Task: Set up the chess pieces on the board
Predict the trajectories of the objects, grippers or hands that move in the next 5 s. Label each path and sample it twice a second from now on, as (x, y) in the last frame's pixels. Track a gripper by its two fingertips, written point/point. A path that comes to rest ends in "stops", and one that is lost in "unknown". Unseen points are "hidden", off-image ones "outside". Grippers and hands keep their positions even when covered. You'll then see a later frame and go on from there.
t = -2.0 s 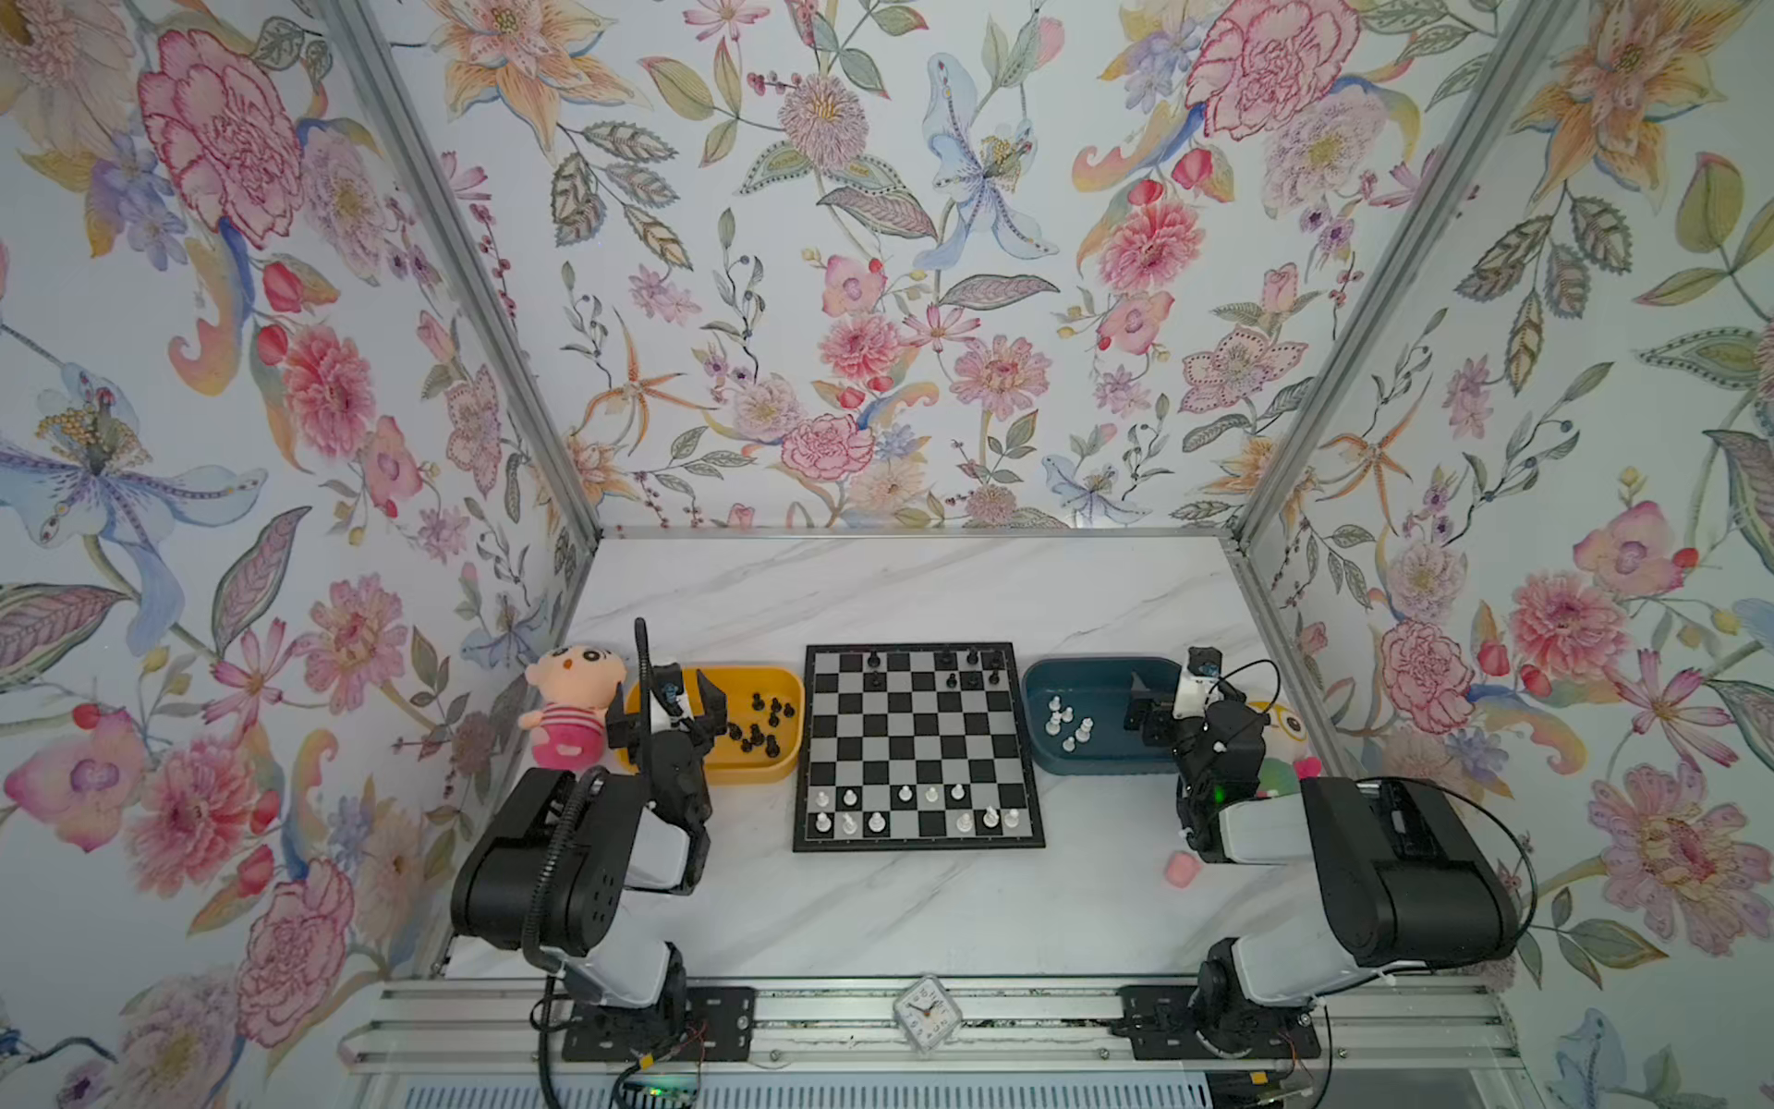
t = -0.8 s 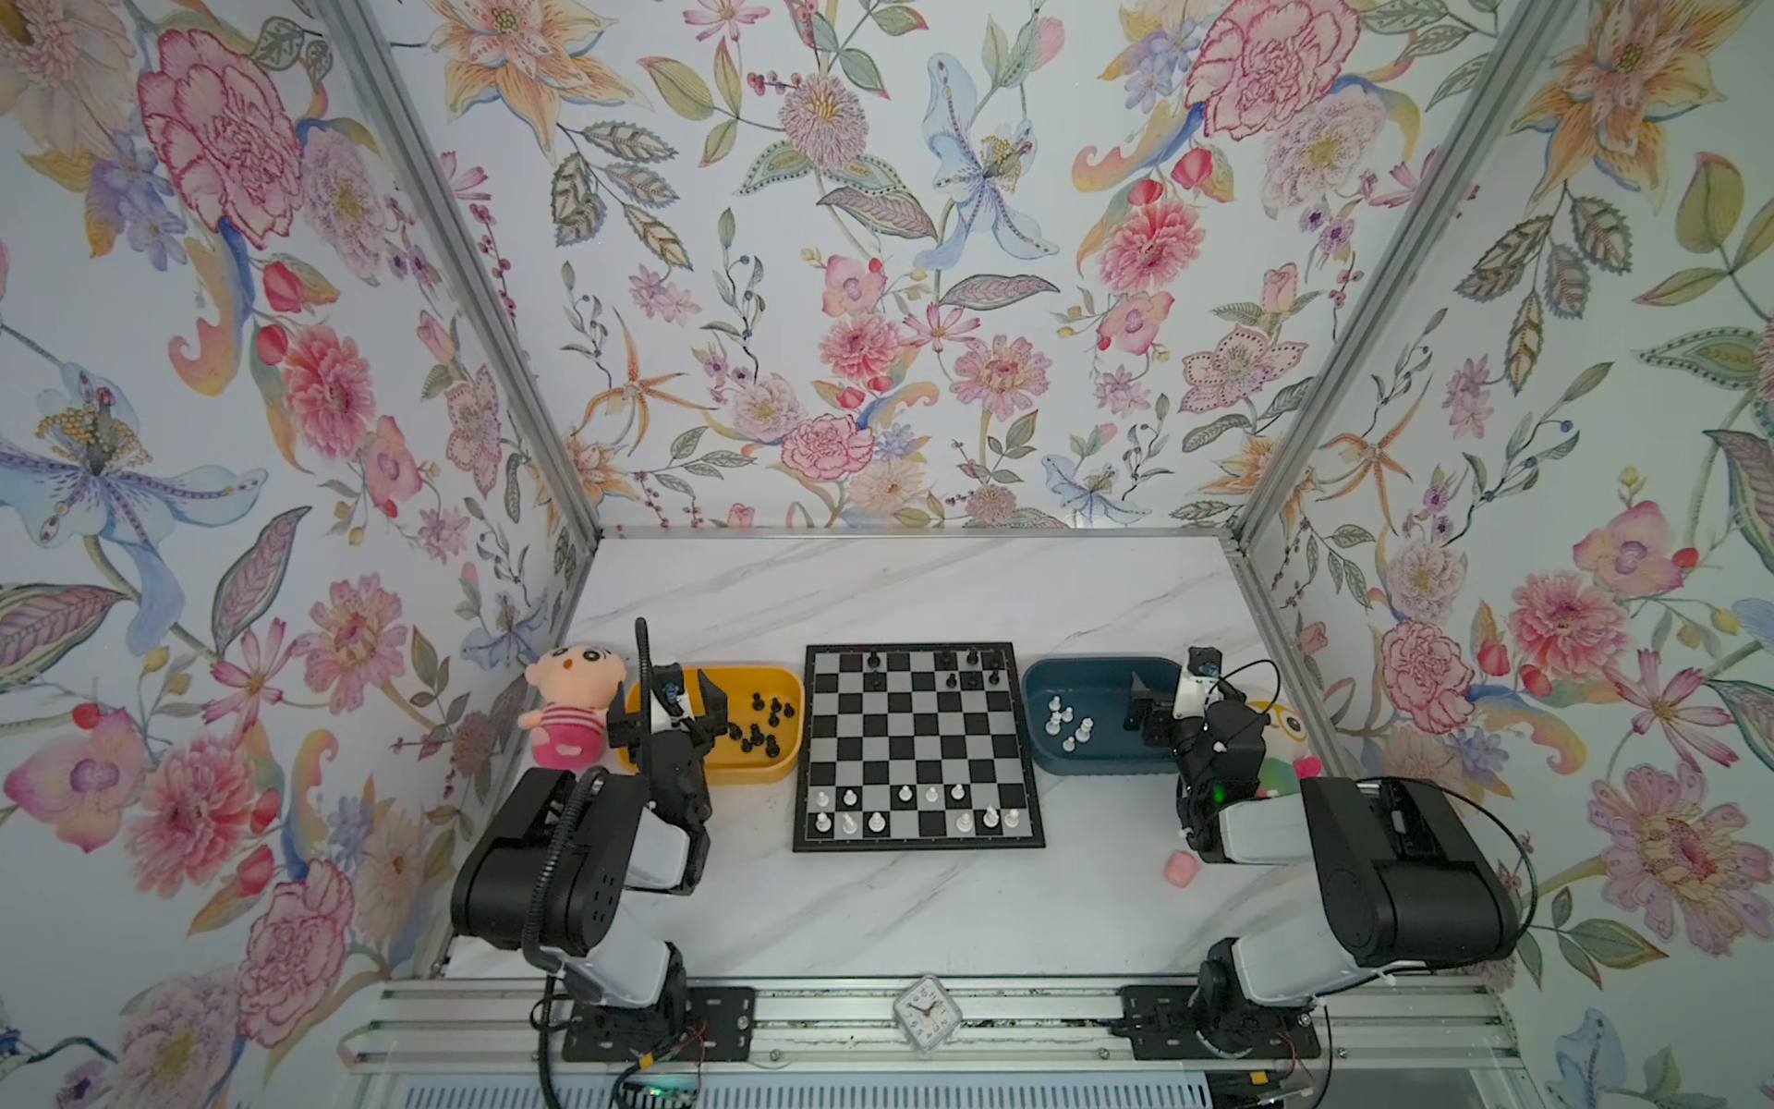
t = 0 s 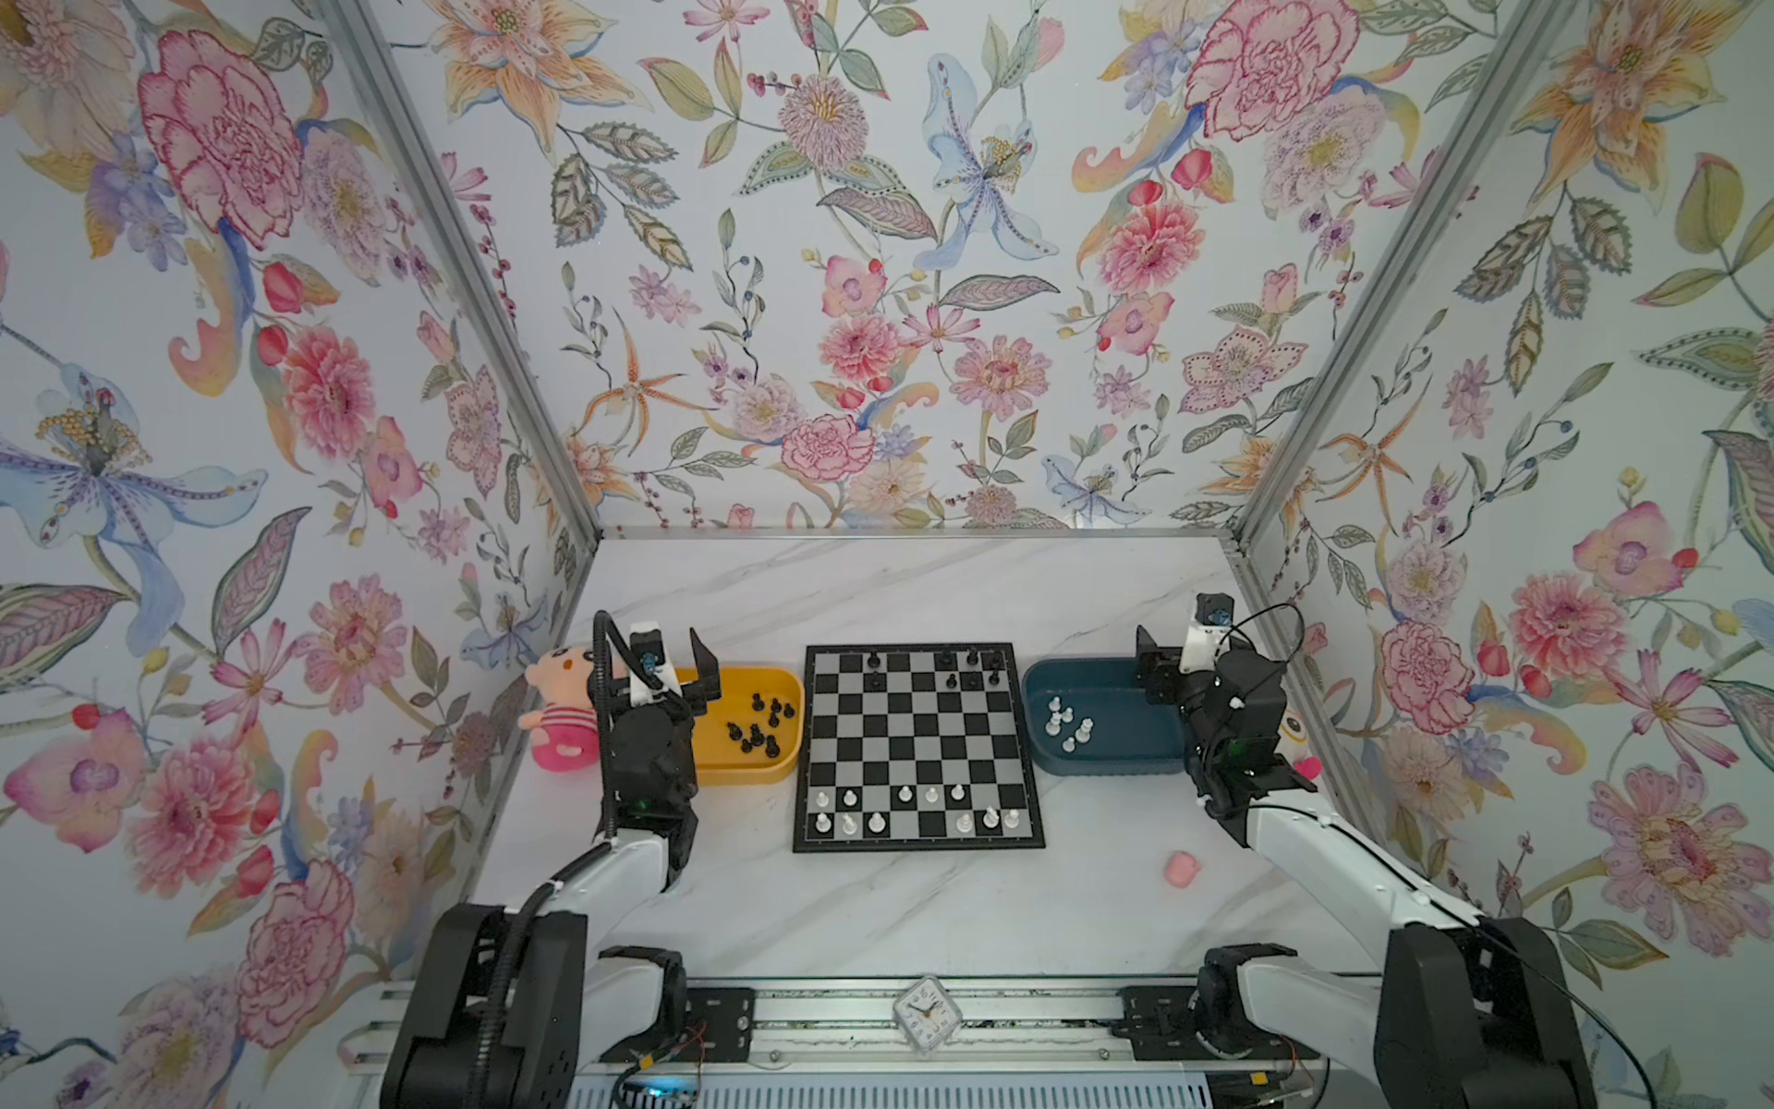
robot's left gripper: (611, 646)/(690, 633) (660, 530)/(735, 529) (698, 483)/(767, 490) (720, 464)/(786, 472) (721, 460)/(787, 469) stops
robot's right gripper: (1140, 630)/(1206, 631) (1103, 626)/(1134, 625) (1055, 698)/(1080, 698) (1055, 722)/(1075, 723) (1060, 730)/(1077, 732) (1067, 736)/(1084, 738) (1065, 735)/(1079, 736) stops

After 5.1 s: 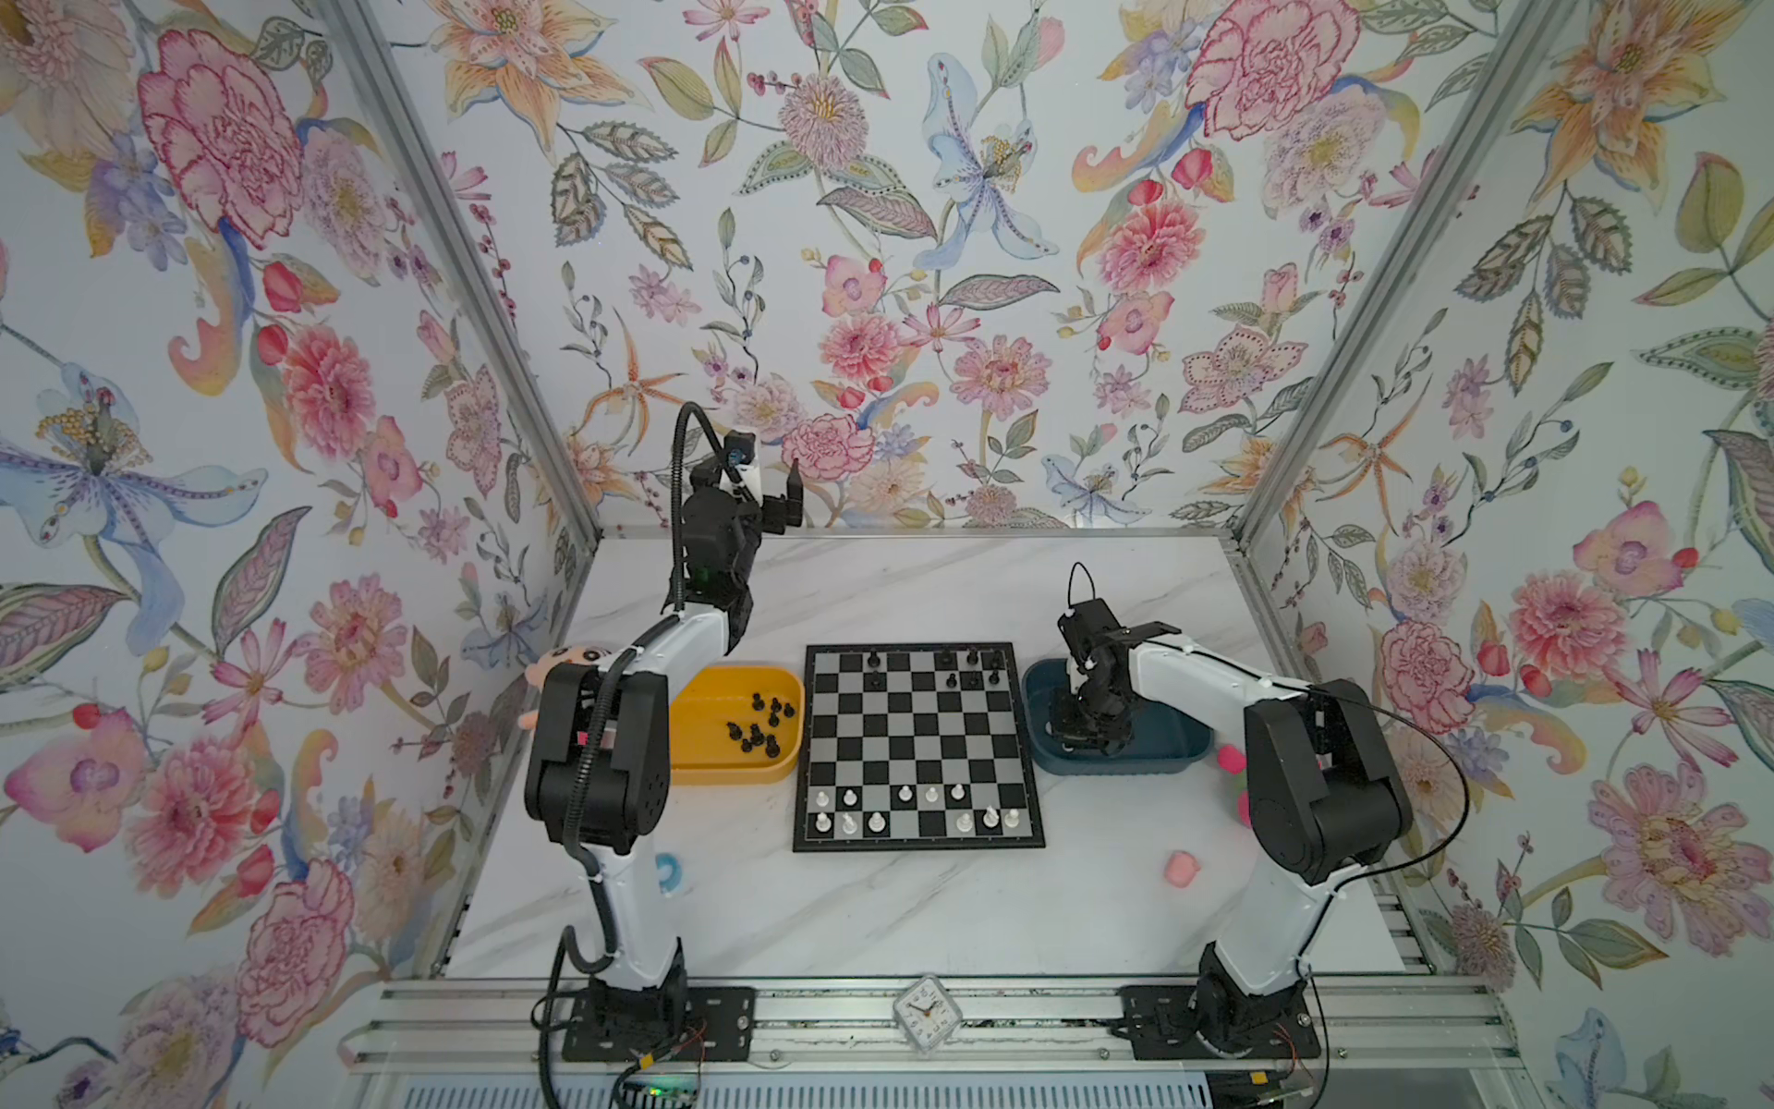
robot's left gripper: (729, 451)/(796, 461) (730, 450)/(797, 459) (736, 453)/(802, 463) (750, 467)/(814, 479) (753, 484)/(819, 499) (745, 507)/(813, 524) (704, 529)/(781, 545) (691, 545)/(770, 559) stops
robot's right gripper: (1067, 744)/(1071, 745) (1071, 739)/(1075, 739) (1081, 727)/(1086, 727) (1068, 718)/(1072, 718) (1016, 736)/(1020, 735) (941, 743)/(945, 741) (897, 766)/(901, 764) (876, 783)/(879, 780) (873, 796)/(877, 793) stops

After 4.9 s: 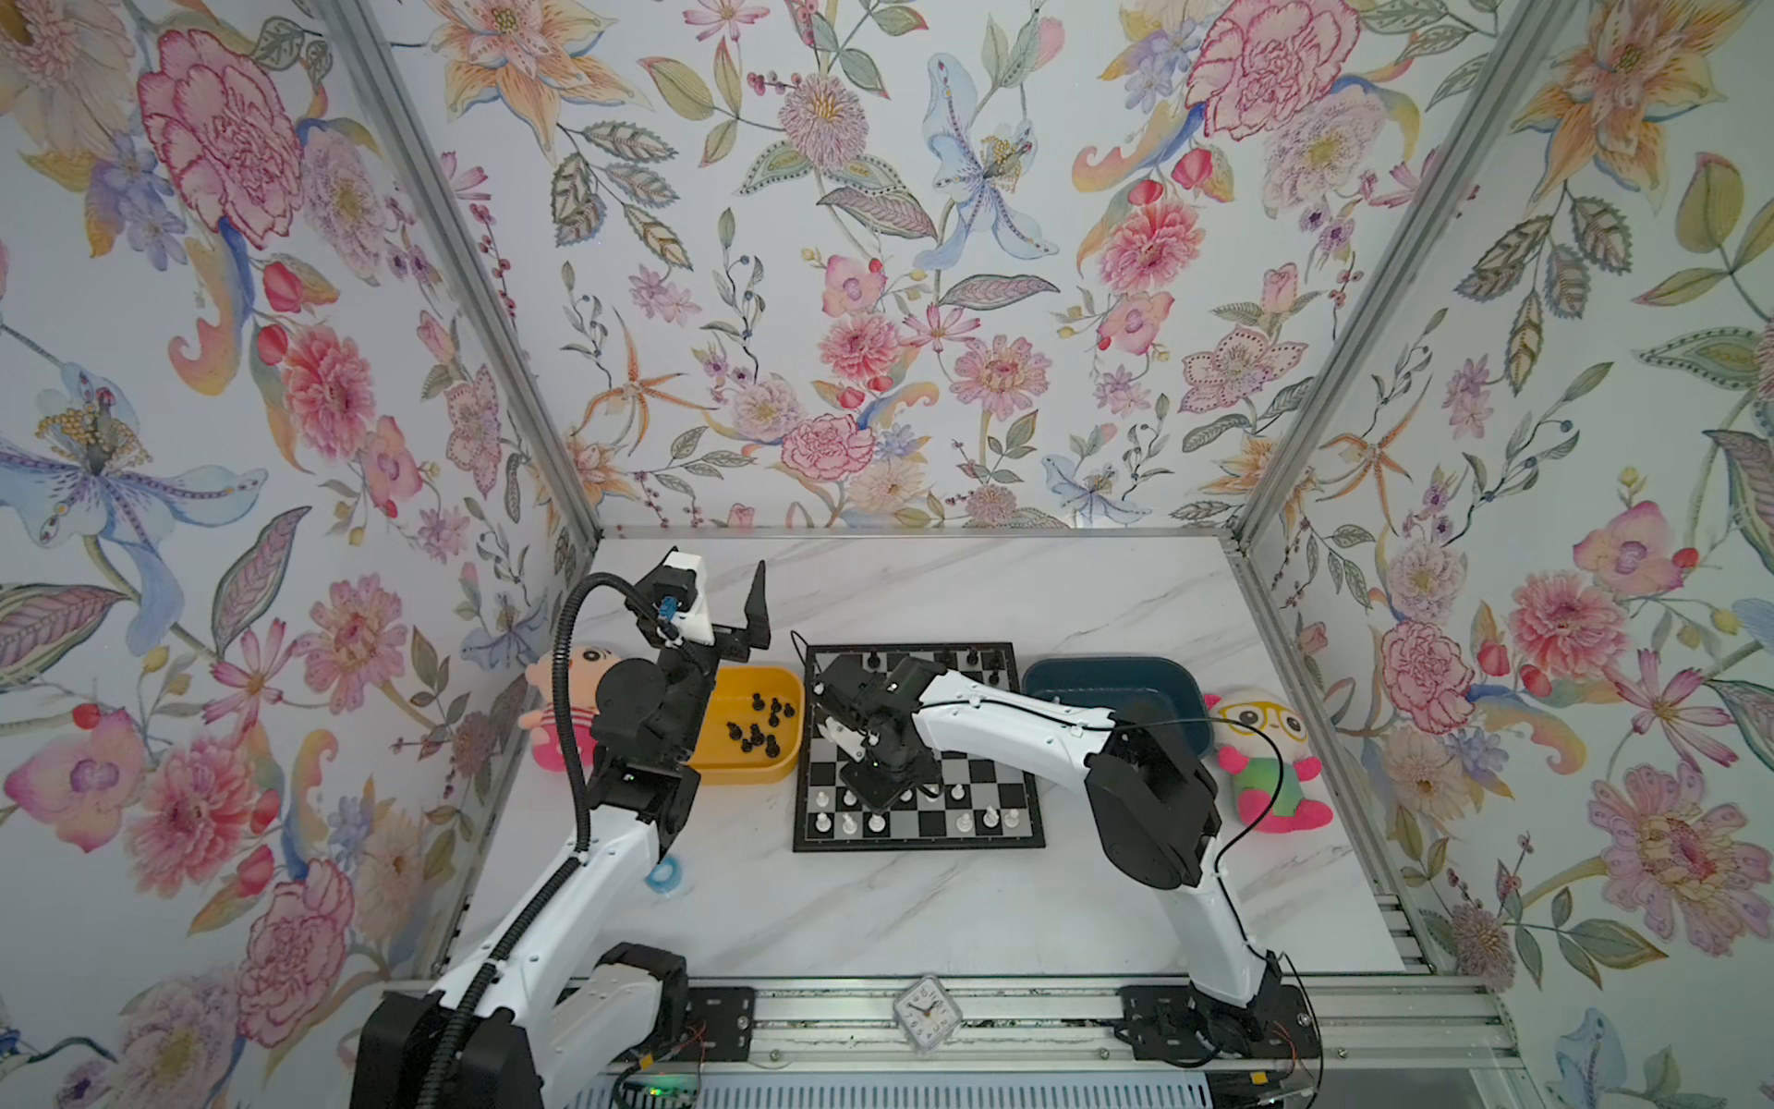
robot's left gripper: (683, 551)/(764, 565) (683, 551)/(764, 565) (683, 553)/(764, 566) (682, 553)/(763, 567) (678, 547)/(754, 551) (672, 558)/(740, 546) (679, 590)/(748, 587) (677, 660)/(737, 660) (692, 681)/(743, 683) (709, 695)/(749, 696) (715, 696)/(753, 697)
robot's right gripper: (875, 798)/(878, 795) (873, 799)/(879, 794) (872, 803)/(883, 794) (873, 781)/(886, 770) (913, 668)/(928, 660) (1020, 588)/(1037, 584) (1027, 583)/(1042, 581) (1029, 574)/(1046, 573) stops

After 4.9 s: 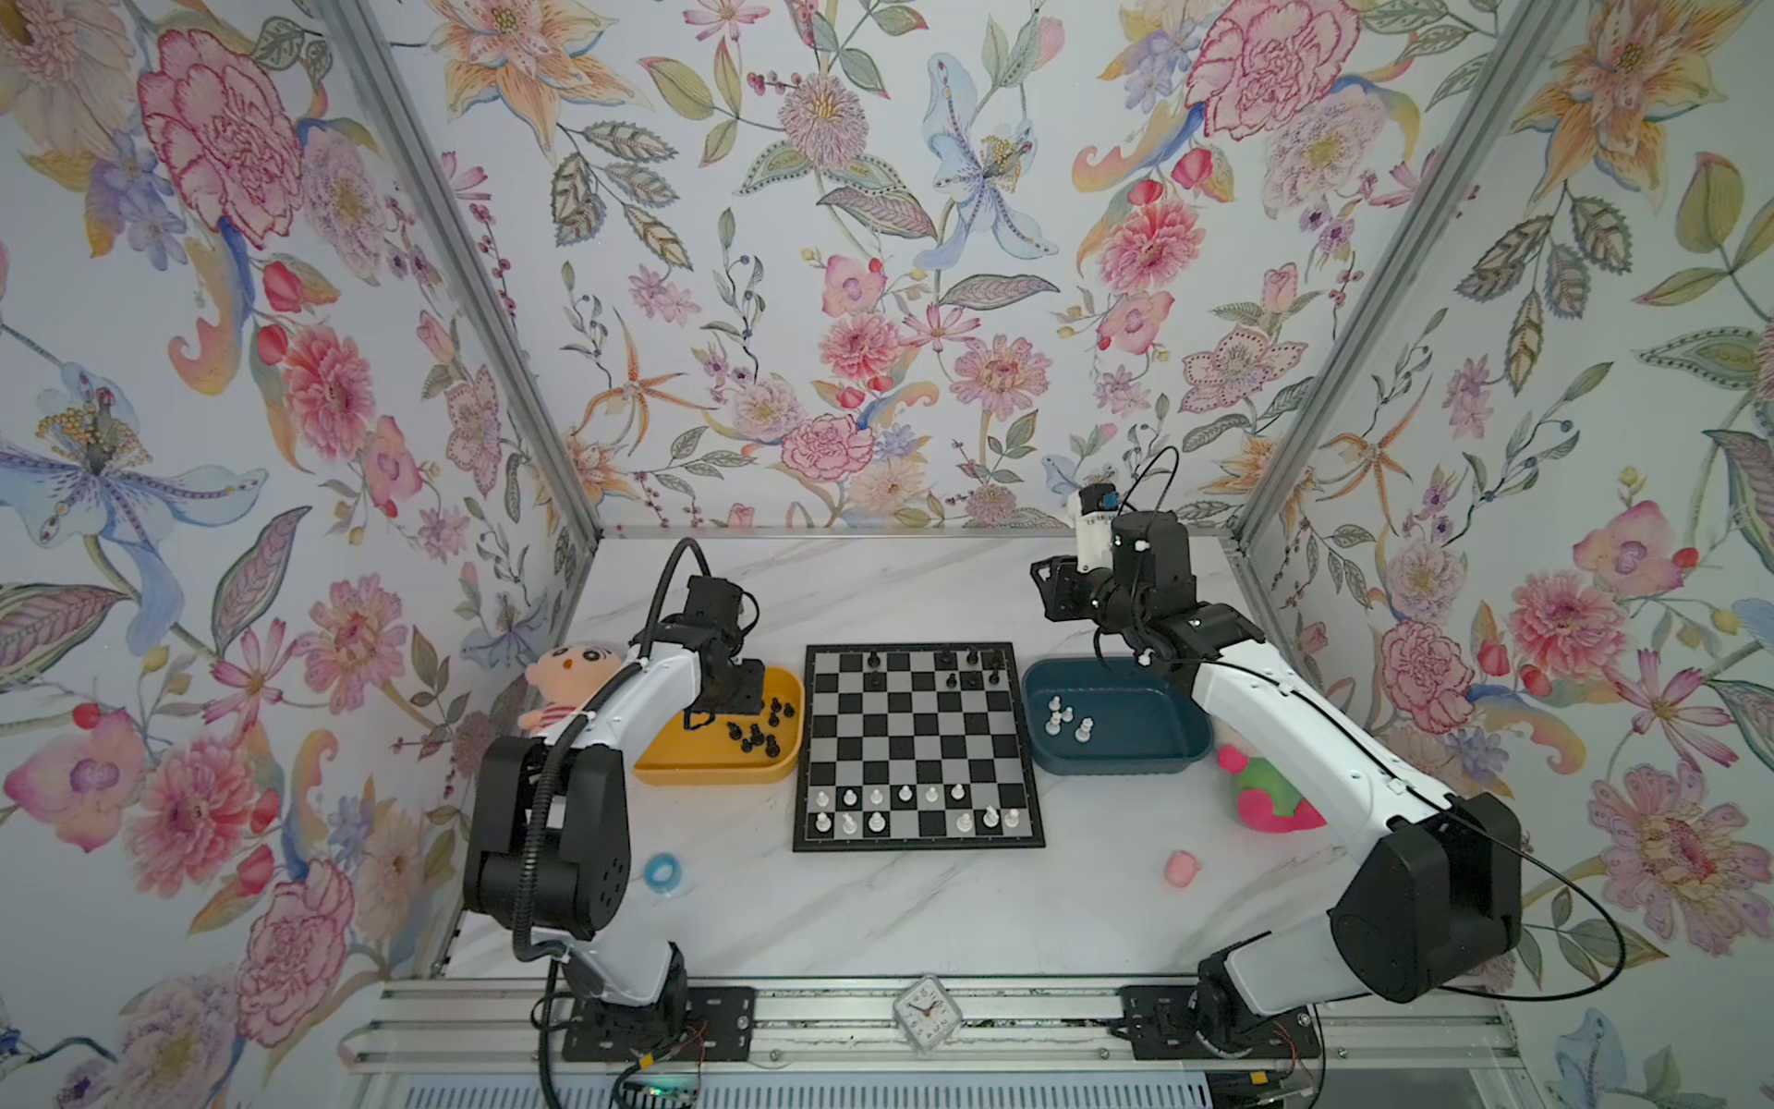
robot's left gripper: (717, 697)/(754, 698) (737, 691)/(775, 695) (731, 712)/(770, 716) (722, 715)/(761, 716) (730, 719)/(762, 721) (738, 724)/(765, 724) (742, 728)/(766, 728) (742, 728)/(764, 729) (748, 730)/(761, 730) (750, 731)/(759, 731) (746, 699)/(754, 699)

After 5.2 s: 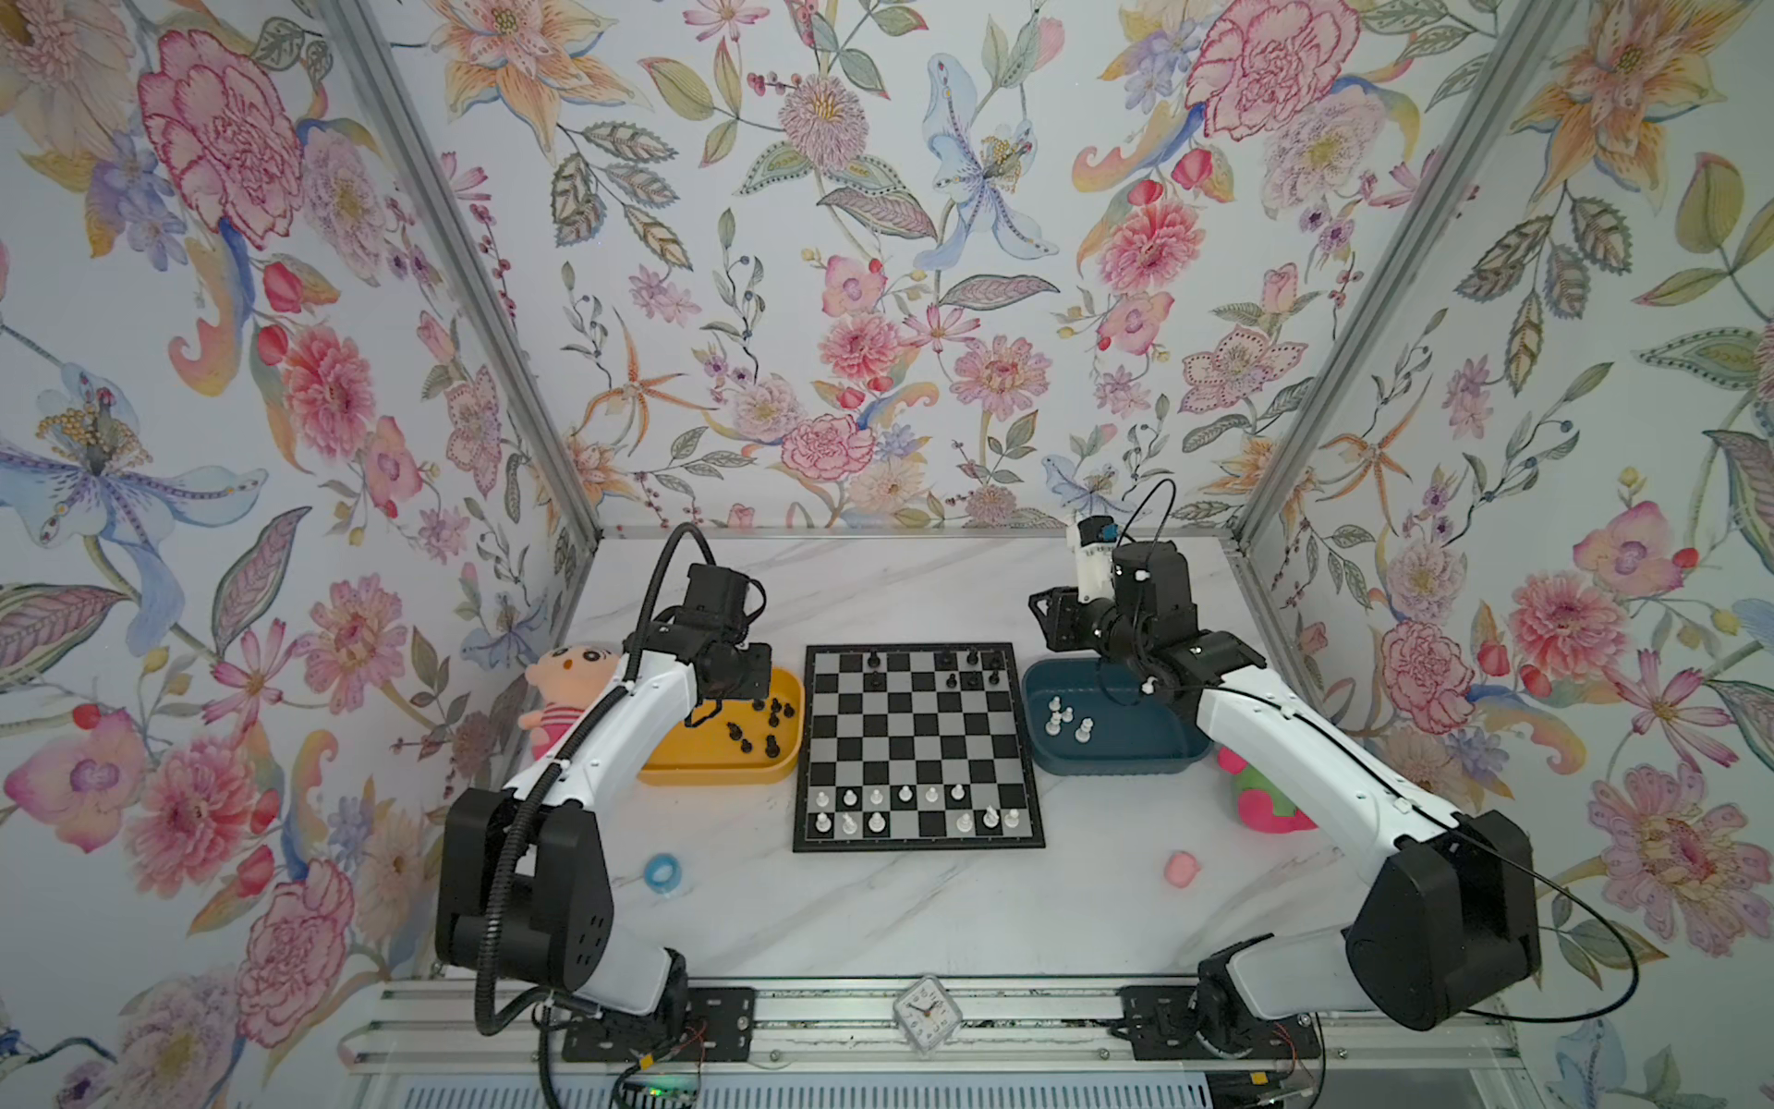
robot's left gripper: (743, 677)/(752, 677) (801, 618)/(809, 619) (876, 609)/(883, 611) (911, 633)/(918, 636) (915, 639)/(922, 642) (920, 647)/(927, 650) (921, 652)/(928, 655) (921, 652)/(928, 655) (916, 654)/(930, 660) (913, 652)/(931, 661) (889, 579)/(915, 589)

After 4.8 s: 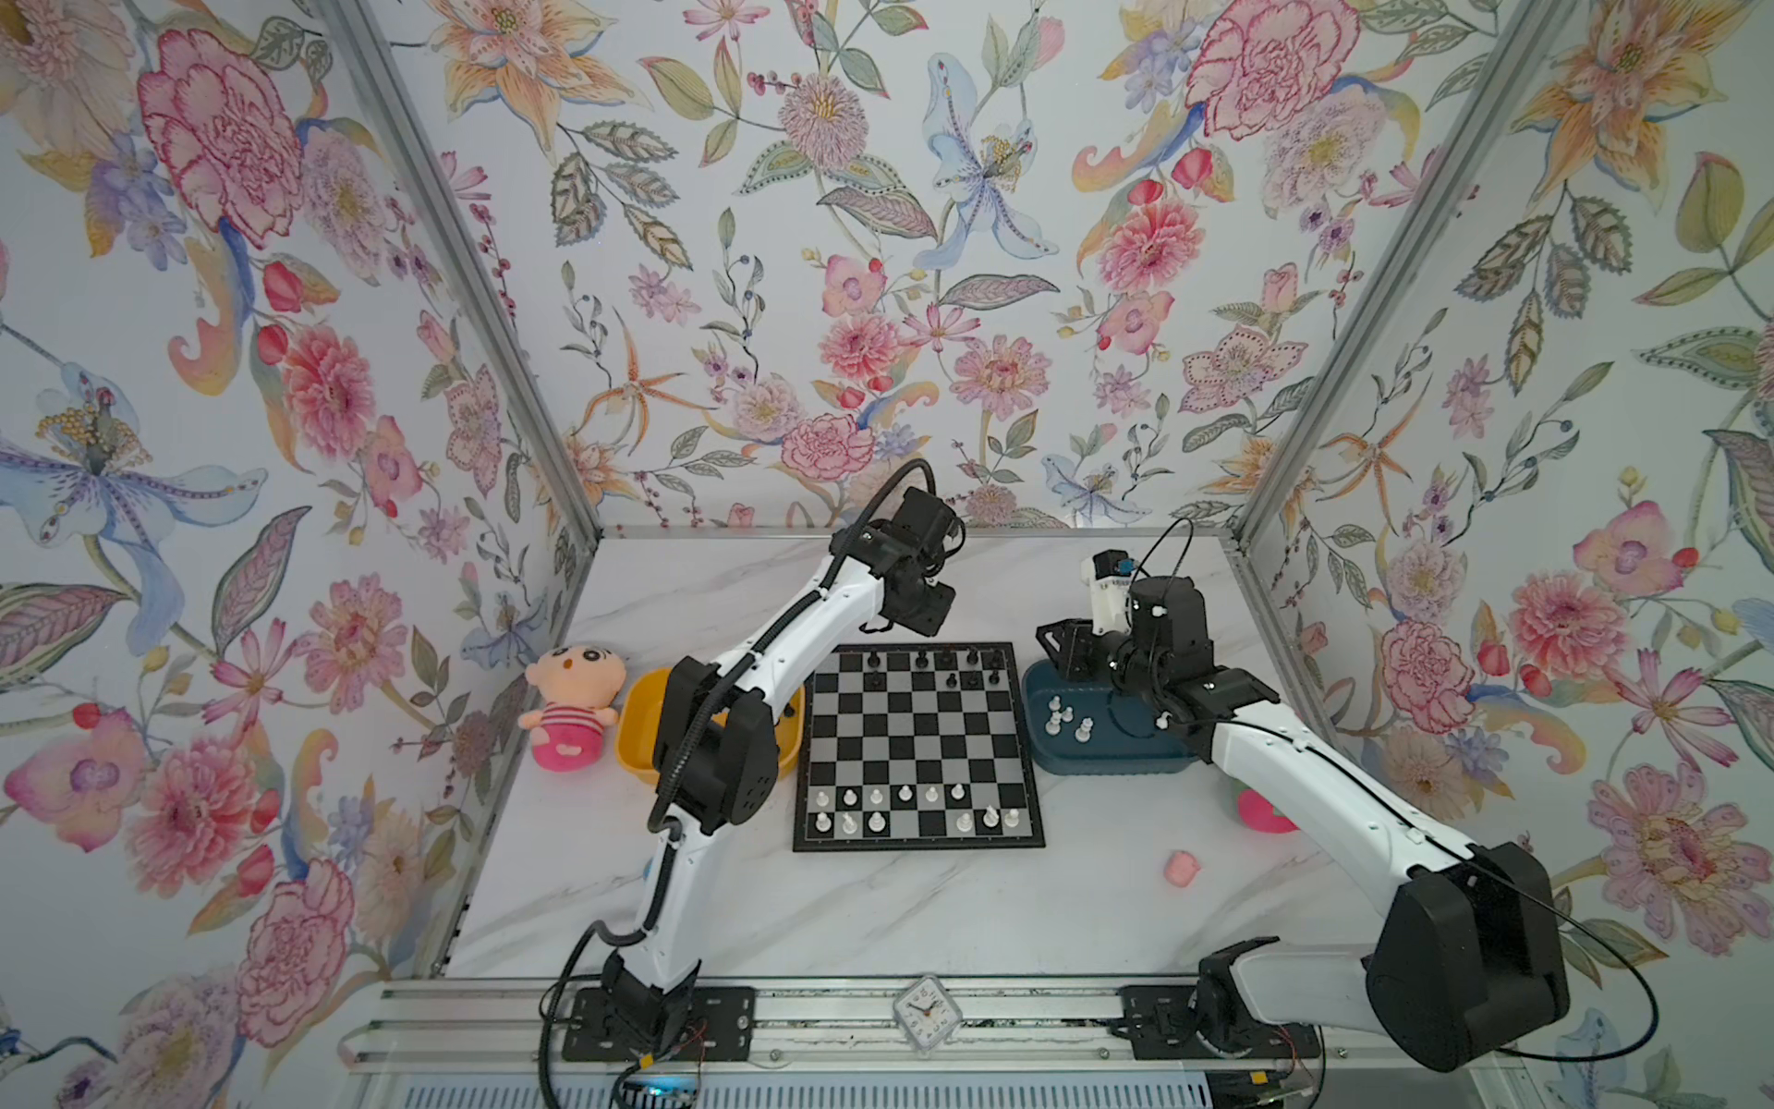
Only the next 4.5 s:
robot's left gripper: (913, 611)/(936, 621) (776, 629)/(802, 634) (745, 724)/(772, 725) (750, 722)/(777, 722) (755, 730)/(780, 730) (757, 736)/(778, 737) (763, 737)/(781, 737) (768, 736)/(777, 736) (761, 714)/(770, 714) (765, 662)/(775, 662)

